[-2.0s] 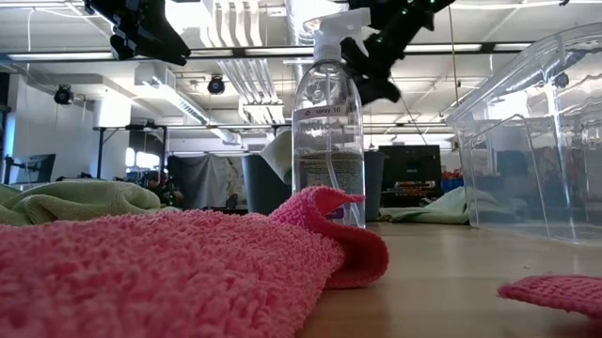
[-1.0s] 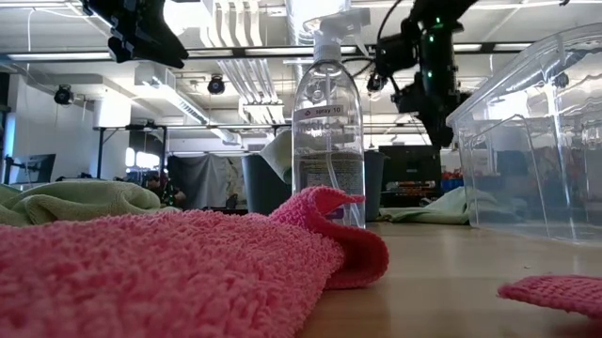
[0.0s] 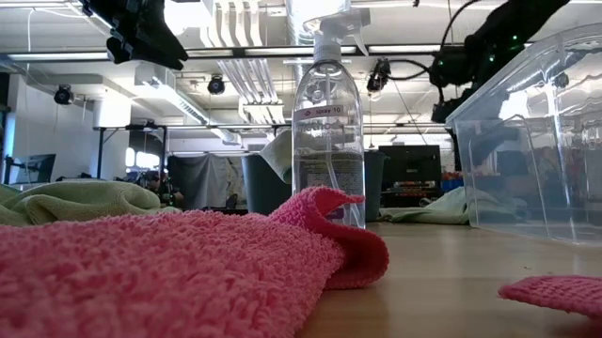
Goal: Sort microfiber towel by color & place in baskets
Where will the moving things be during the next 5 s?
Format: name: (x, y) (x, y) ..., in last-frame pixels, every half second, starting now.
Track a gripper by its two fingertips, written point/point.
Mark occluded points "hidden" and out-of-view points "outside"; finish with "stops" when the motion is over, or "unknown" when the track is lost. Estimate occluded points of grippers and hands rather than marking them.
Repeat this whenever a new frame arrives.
light green microfiber towel: (451, 207) (451, 207) (451, 208) (450, 208) (448, 208) (435, 186) (391, 98) (346, 107) (326, 111) (325, 111) (322, 115)
robot's right gripper: (457, 166)/(467, 167) (468, 177)/(478, 177) (477, 209)/(487, 207) (462, 218)/(469, 218) (454, 202)/(455, 202) (433, 148)/(434, 149) (393, 56)/(394, 57) (347, 62)/(347, 63) (313, 82)/(314, 85) (319, 82)/(326, 92) (319, 69)/(326, 79)

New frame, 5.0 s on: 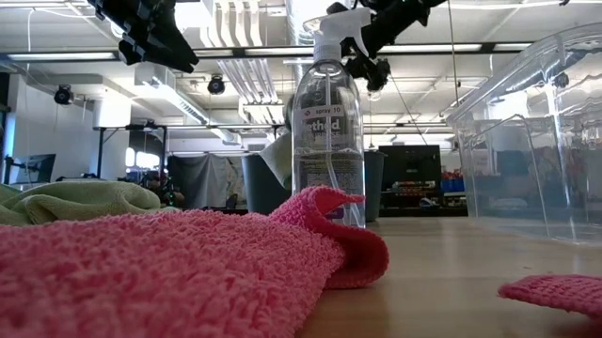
light green microfiber towel: (322, 115) (339, 152) stops
robot's left gripper: (192, 69)/(196, 63) (188, 70)/(192, 64) (188, 68)/(192, 62) (185, 61)/(189, 55) (163, 46)/(165, 40) (138, 21)/(138, 12) (121, 14)/(120, 4) stops
robot's right gripper: (319, 69)/(326, 79) (391, 90)/(399, 99) (406, 30)/(412, 43) outside outside outside outside outside outside stops

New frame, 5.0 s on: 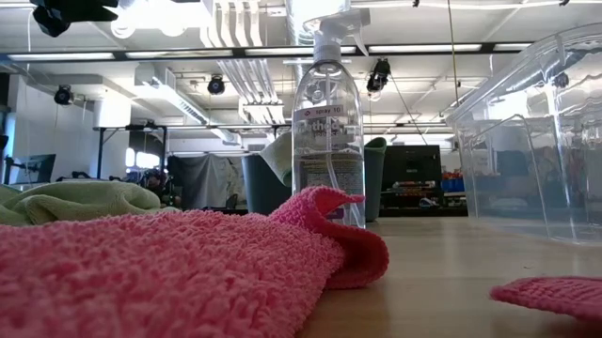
pink microfiber towel: (559, 297) (536, 159) (509, 68) (530, 61) (517, 38) (529, 23) (534, 45) (566, 99) (564, 139) (563, 155) (563, 155)
robot's right gripper: outside outside outside outside outside outside outside outside (600, 7)/outside outside outside

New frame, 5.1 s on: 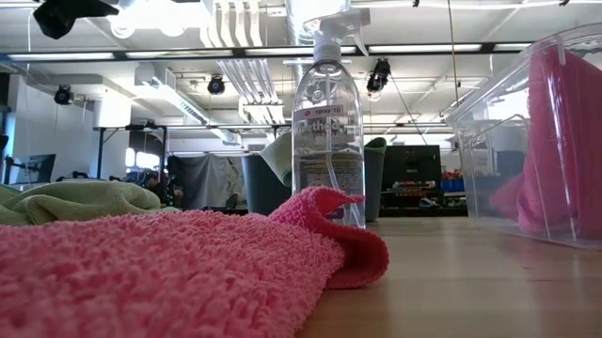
robot's left gripper: (119, 11)/outside outside outside outside outside outside stops
robot's right gripper: outside outside (359, 117)/(370, 141) (288, 144)/(308, 167) (267, 152)/(290, 174) (279, 167)/(301, 187) (305, 206)/(324, 221) (307, 234)/(326, 247) (315, 262)/(332, 271) (323, 275)/(332, 279) (309, 264)/(309, 264)

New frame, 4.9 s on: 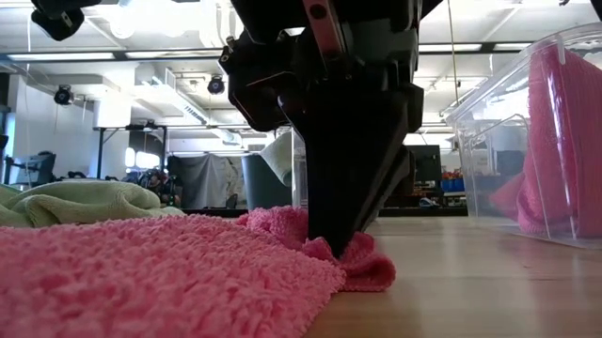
pink microfiber towel: (180, 274) (150, 222) (315, 169) (425, 70) (451, 81) (477, 92) (503, 103) (506, 117) (509, 131) (513, 140) (518, 146)
robot's left gripper: (98, 0)/outside (98, 1)/outside (97, 3)/outside (96, 3)/outside (105, 12)/outside (117, 7)/outside (120, 9)/outside (137, 41)/(137, 31) (142, 27)/(142, 15) outside outside
robot's right gripper: (320, 275)/(320, 275) (289, 137)/(289, 138) (353, 26)/(353, 26) outside outside outside outside outside (577, 16)/(576, 21) (559, 24)/(559, 40) outside

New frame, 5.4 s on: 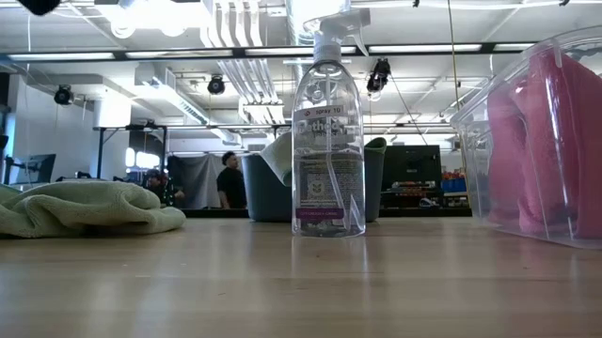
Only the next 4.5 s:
light green microfiber towel: (83, 210) (83, 210) (83, 210) (83, 210) (83, 210) (83, 210) (83, 212) (85, 214) (94, 213) (103, 212)
robot's left gripper: outside (97, 42)/(94, 30) (87, 104)/(89, 96) (88, 134)/(91, 125) (97, 147)/(100, 136) (96, 168)/(99, 157) (87, 198)/(89, 187) (90, 235)/(94, 227) (125, 230)/(130, 226) (146, 223)/(147, 223)

